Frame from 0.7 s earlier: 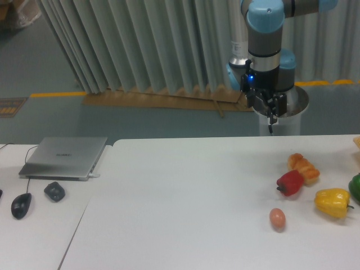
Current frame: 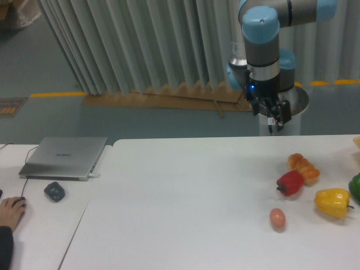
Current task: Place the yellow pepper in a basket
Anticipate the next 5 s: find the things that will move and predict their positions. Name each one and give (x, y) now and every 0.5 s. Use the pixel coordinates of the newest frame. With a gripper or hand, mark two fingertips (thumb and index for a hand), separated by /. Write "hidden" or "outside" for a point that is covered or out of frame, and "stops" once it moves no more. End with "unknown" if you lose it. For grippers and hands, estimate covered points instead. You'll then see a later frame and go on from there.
gripper: (286, 127)/(264, 114) (289, 132)/(267, 117) (288, 131)/(267, 116) (282, 137)/(261, 122) (283, 138)/(263, 124) (285, 141)/(264, 126) (291, 139)/(270, 125) (292, 140)/(271, 125) (316, 154)/(291, 140) outside/(349, 158) outside/(353, 185)

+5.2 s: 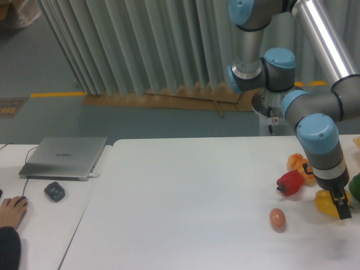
yellow bell pepper: (333, 202) (333, 202) (333, 202) (333, 197) (334, 182) (345, 163) hidden hidden hidden hidden hidden
human hand: (0, 208)/(8, 198) (0, 207)/(10, 197) (0, 207)/(10, 197) (0, 205)/(6, 197) (0, 205)/(2, 197) (0, 206)/(1, 199) outside outside outside outside outside
gripper: (359, 214)/(346, 187) (356, 211)/(346, 184) (352, 211)/(344, 183) (353, 207)/(347, 190) (349, 187)/(342, 171) outside outside outside outside outside outside

